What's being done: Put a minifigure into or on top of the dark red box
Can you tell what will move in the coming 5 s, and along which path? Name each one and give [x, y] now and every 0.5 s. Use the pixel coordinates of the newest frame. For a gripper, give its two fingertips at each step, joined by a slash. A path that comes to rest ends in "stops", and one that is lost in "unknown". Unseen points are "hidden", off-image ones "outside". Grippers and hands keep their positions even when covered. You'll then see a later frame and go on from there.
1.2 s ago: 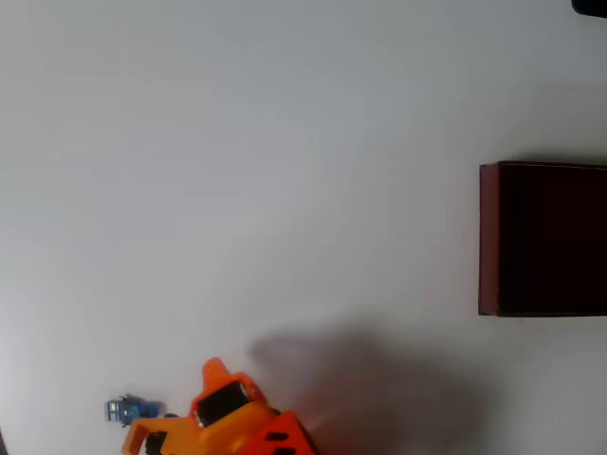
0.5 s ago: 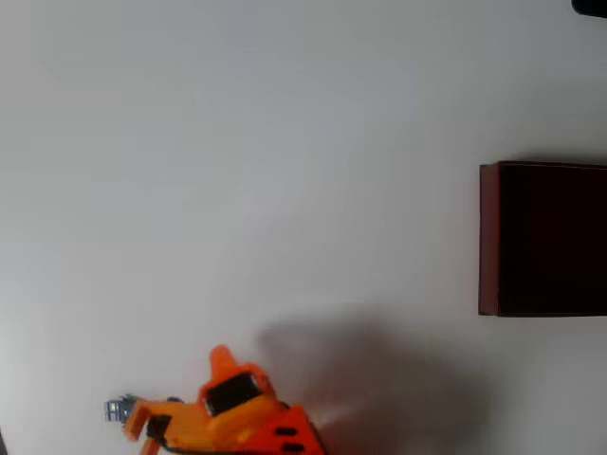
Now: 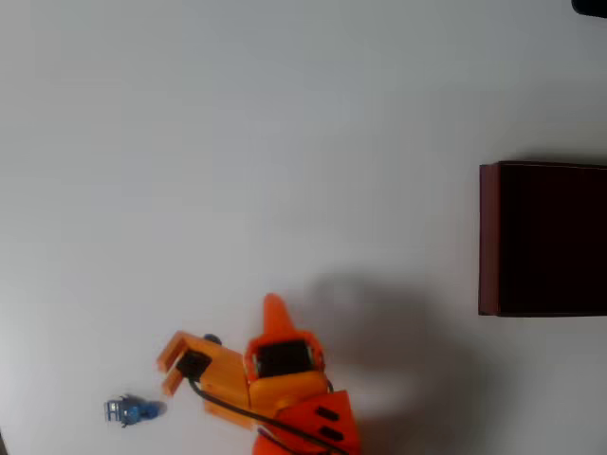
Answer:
blue minifigure: [132, 410] hidden hidden [132, 410] [132, 410] hidden hidden hidden [171, 339] [411, 256] hidden
orange robot gripper: [273, 295]/[269, 301] [207, 330]/[203, 339] [166, 365]/[161, 381] [161, 390]/[154, 419] [147, 394]/[140, 426] [134, 386]/[129, 424] [136, 398]/[132, 422] [136, 402]/[132, 421] [184, 342]/[177, 360] [434, 254]/[422, 269] [561, 238]/[547, 255]

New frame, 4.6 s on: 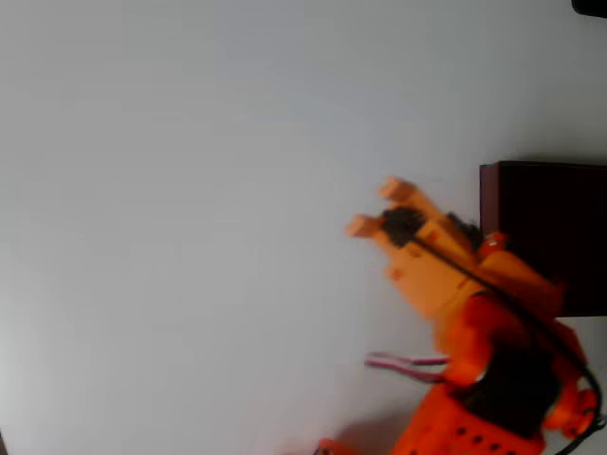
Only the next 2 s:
blue minifigure: [471, 235] hidden hidden [567, 246] [567, 246]
orange robot gripper: [493, 236]/[481, 250] [578, 239]/[563, 256] [428, 268]/[420, 280] [291, 303]/[287, 311] [217, 352]/[211, 358]

